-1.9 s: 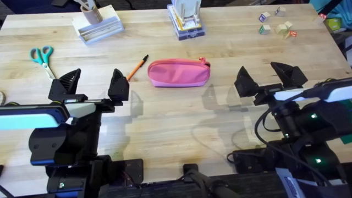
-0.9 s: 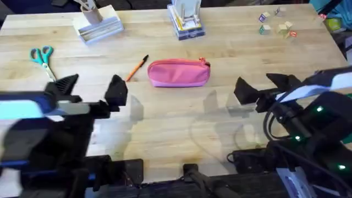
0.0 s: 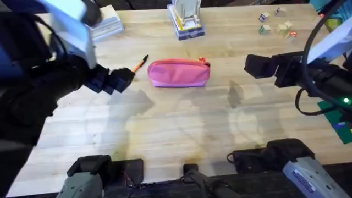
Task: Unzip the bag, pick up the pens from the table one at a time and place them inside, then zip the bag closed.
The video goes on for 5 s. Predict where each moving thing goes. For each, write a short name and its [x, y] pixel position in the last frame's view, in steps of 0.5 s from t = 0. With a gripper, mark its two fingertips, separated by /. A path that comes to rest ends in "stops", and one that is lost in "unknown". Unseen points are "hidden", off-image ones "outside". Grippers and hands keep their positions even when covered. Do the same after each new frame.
robot's left gripper: [96, 45]/[127, 64] [144, 38]/[156, 64] [154, 50]/[163, 73] [156, 53]/[164, 75] [160, 64]/[160, 64] stops
robot's right gripper: [250, 55]/[280, 53] [250, 56]/[280, 53] [250, 56]/[280, 54] [250, 56]/[280, 54] [251, 53]/[278, 56] [231, 55]/[253, 57] [201, 46]/[222, 46] [195, 51]/[214, 53] [190, 59]/[203, 59] [195, 58]/[195, 58] [198, 50]/[198, 50]

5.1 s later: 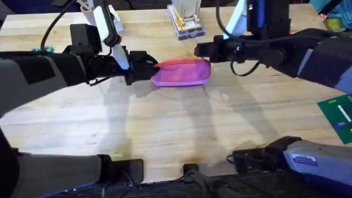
robot's left gripper: [160, 65]/[160, 65] [160, 65]/[160, 65] [160, 65]/[160, 65] [160, 65]/[160, 65] [158, 60]/[162, 69] [152, 52]/[161, 72] [117, 33]/[139, 43] [119, 48]/[141, 56] [127, 62]/[146, 69] [128, 62]/[146, 69] [138, 66]/[138, 66]
robot's right gripper: [195, 51]/[195, 51] [171, 52]/[171, 52] [150, 51]/[151, 51] [139, 48]/[160, 45] [170, 43]/[194, 39] [177, 46]/[200, 42] [177, 46]/[201, 41] stops

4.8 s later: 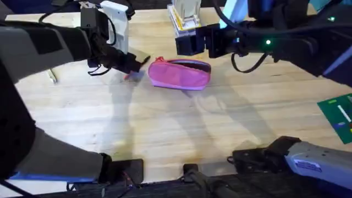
orange pen with black cap: [137, 68] [137, 68] [135, 38] [157, 47] [179, 56] [201, 65] [195, 66] [189, 67] stops
robot's left gripper: [138, 66]/[138, 66] [137, 66]/[137, 66] [133, 37]/[133, 37] [172, 33]/[172, 33] [207, 49]/[207, 49] [205, 63]/[205, 63] [188, 68]/[188, 69] [180, 59]/[185, 72] [175, 45]/[186, 68] [150, 29]/[167, 53] [127, 33]/[147, 52]
robot's right gripper: [179, 44]/[203, 40] [181, 41]/[206, 34] [194, 47]/[220, 38] [211, 58]/[237, 46] [219, 62]/[245, 49] [219, 63]/[245, 49] [219, 63]/[245, 49] [219, 63]/[245, 49] [220, 62]/[248, 49] [221, 63]/[249, 50] [211, 62]/[238, 51]

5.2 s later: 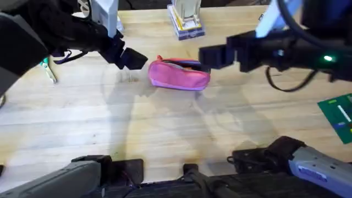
robot's left gripper: [124, 34]/[144, 54] [119, 40]/[135, 59] [133, 51]/[142, 70] [136, 53]/[143, 74] [136, 53]/[143, 74] [136, 53]/[143, 74] [136, 53]/[143, 74] [138, 51]/[145, 72] [156, 55]/[160, 76] [160, 65]/[160, 65] [162, 65]/[162, 65]
robot's right gripper: [201, 53]/[228, 47] [176, 39]/[200, 38] [160, 38]/[182, 38] [150, 54]/[172, 53] [150, 57]/[166, 57] [158, 57]/[158, 57] [158, 48]/[158, 48] [158, 47]/[158, 47] [155, 50]/[155, 50] [155, 50]/[155, 50] [184, 49]/[184, 49]

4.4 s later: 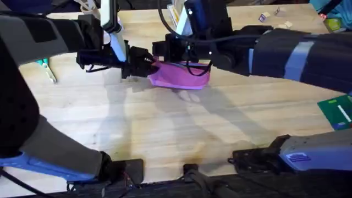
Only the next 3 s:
robot's left gripper: [160, 65]/[160, 65] [161, 64]/[161, 64] [162, 65]/[162, 65] [164, 66]/[164, 66] [161, 65]/[161, 65] [159, 55]/[162, 76] [149, 47]/[155, 70]
robot's right gripper: [155, 50]/[155, 50] [179, 48]/[179, 48] [209, 52]/[209, 52] [224, 60]/[224, 60] [224, 47]/[243, 55] [227, 41]/[250, 45] [232, 44]/[257, 41]

